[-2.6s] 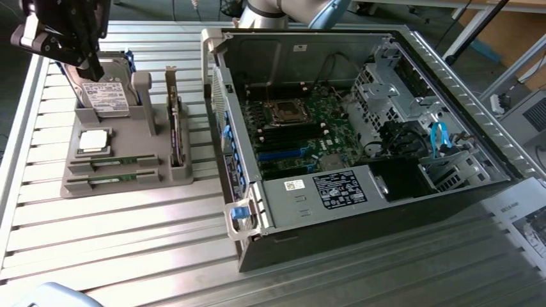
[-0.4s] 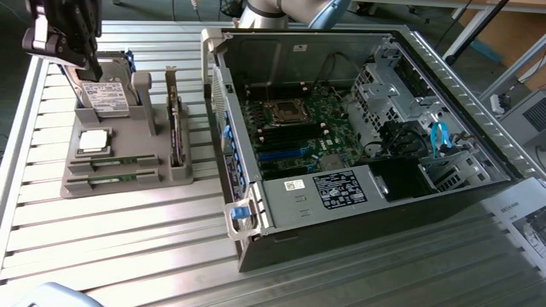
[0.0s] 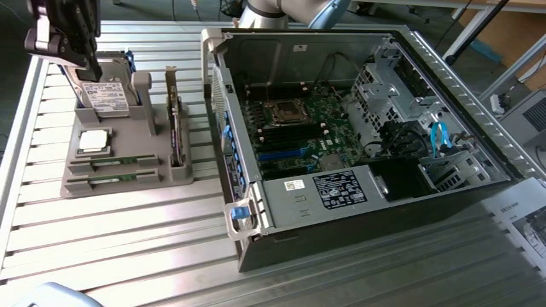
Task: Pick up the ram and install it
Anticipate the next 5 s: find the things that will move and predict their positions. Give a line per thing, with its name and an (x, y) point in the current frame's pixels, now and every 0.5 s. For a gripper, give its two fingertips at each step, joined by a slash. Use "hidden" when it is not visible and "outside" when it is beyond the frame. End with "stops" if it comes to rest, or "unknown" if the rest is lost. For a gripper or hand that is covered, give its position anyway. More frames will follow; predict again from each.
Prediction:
gripper: (93, 77)/(92, 77) (92, 77)/(92, 77) (92, 77)/(92, 77) (92, 77)/(92, 77) (92, 78)/(92, 78) (92, 80)/(92, 80) (92, 80)/(92, 80) (92, 80)/(92, 80) (93, 75)/(90, 85) stops

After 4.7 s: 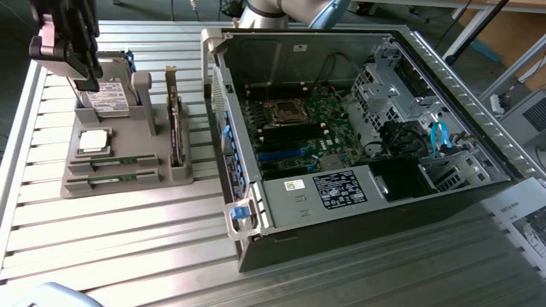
gripper: (94, 75)/(91, 87) (95, 78)/(92, 90) (96, 81)/(93, 93) (97, 85)/(95, 96) (99, 88)/(96, 100) (100, 91)/(97, 103) (101, 95)/(99, 106) (102, 98)/(100, 109) (104, 101)/(101, 112) (105, 104)/(102, 115) (106, 107)/(104, 118)

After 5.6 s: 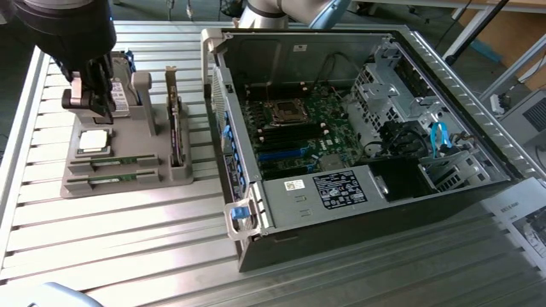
gripper: (107, 110)/(105, 121) (108, 113)/(106, 124) (109, 116)/(107, 126) (110, 118)/(108, 129) (111, 120)/(109, 131) (112, 123)/(110, 134) (113, 125)/(111, 136) (114, 127)/(112, 138) (114, 129)/(112, 140) stops

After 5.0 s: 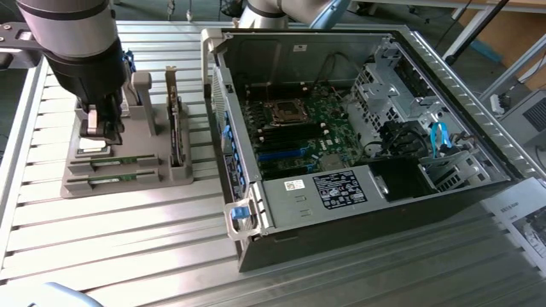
gripper: (116, 133)/(114, 143) (116, 135)/(115, 145) (117, 136)/(115, 146) (117, 136)/(115, 147) (117, 138)/(115, 149) (117, 140)/(115, 151) (117, 143)/(115, 153) (117, 145)/(115, 156) (117, 147)/(115, 158) stops

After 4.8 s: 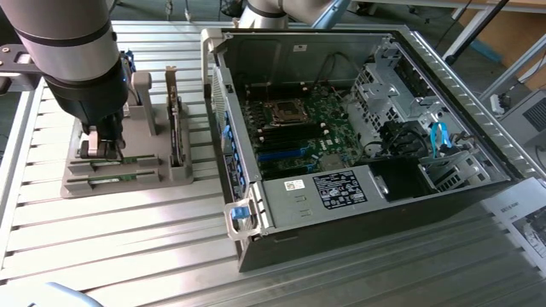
gripper: (117, 149)/(115, 161) (117, 150)/(115, 161) (117, 151)/(116, 162) (118, 152)/(116, 163) (119, 154)/(117, 165) (119, 156)/(118, 167) (120, 157)/(118, 168) stops

